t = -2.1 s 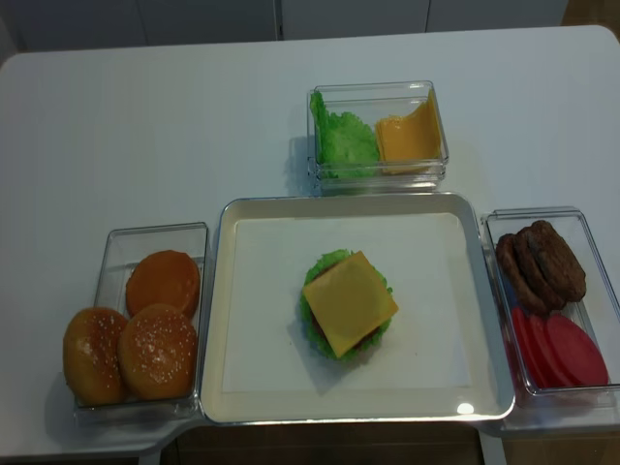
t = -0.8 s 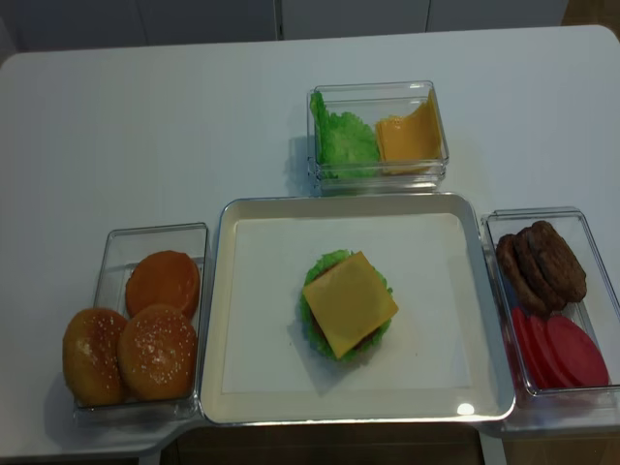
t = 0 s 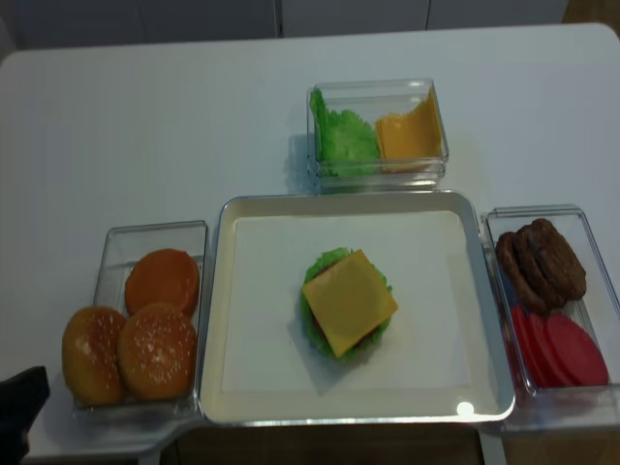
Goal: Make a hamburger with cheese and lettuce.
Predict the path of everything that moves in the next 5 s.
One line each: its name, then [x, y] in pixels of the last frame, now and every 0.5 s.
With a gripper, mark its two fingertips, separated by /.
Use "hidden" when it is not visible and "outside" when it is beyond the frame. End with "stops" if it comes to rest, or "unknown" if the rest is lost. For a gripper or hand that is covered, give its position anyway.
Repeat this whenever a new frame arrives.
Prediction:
sesame top bun: [97, 356] [97, 356] [97, 356] [97, 356] [97, 356] [97, 356] [97, 356] [97, 355] [95, 355] [93, 355] [90, 324]
black robot gripper: [46, 380]/[25, 444] [87, 322]/[64, 339] [87, 327]/[64, 336] [94, 327]/[70, 340] [103, 327]/[78, 345] [103, 333]/[79, 350] [102, 337]/[78, 353] [98, 341]/[77, 354] [95, 341]/[75, 353] [92, 340]/[72, 352] [87, 310]/[68, 321]

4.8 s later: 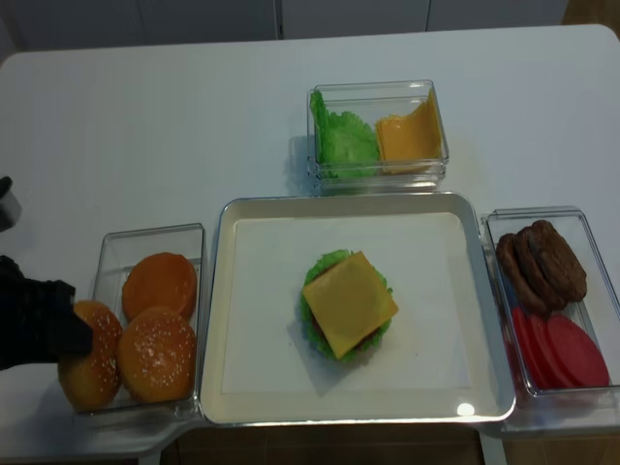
sesame top bun: [91, 355] [88, 278] [84, 201] [202, 213] [292, 241] [354, 257] [358, 270] [353, 274] [356, 281] [351, 285] [350, 289]
black robot gripper: [90, 340]/[71, 351] [83, 266]/[63, 277] [77, 192]/[56, 203] [191, 204]/[171, 216] [283, 228]/[263, 243] [345, 239]/[327, 259] [350, 250]/[331, 269] [343, 252]/[325, 272] [346, 259]/[326, 278] [343, 263]/[323, 282] [341, 268]/[321, 287]

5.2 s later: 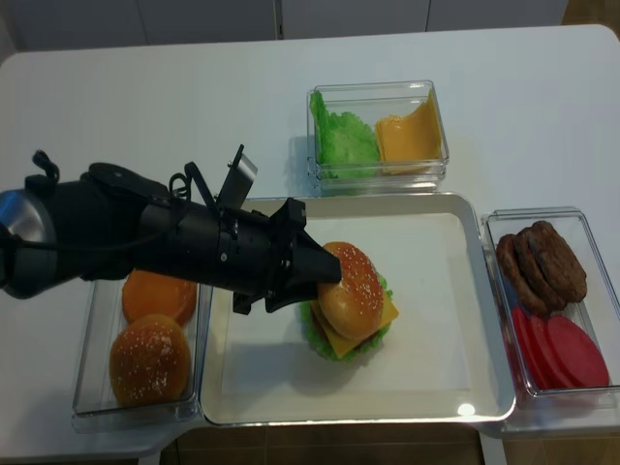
black robot gripper: [340, 270]/[321, 290] [339, 269]/[316, 291] [339, 267]/[313, 293] [337, 268]/[311, 293] [334, 272]/[309, 294] [333, 275]/[308, 297] [330, 268]/[302, 293] [326, 261]/[295, 288] [298, 256]/[267, 274] [205, 271]/[185, 258] [108, 306]/[87, 286]

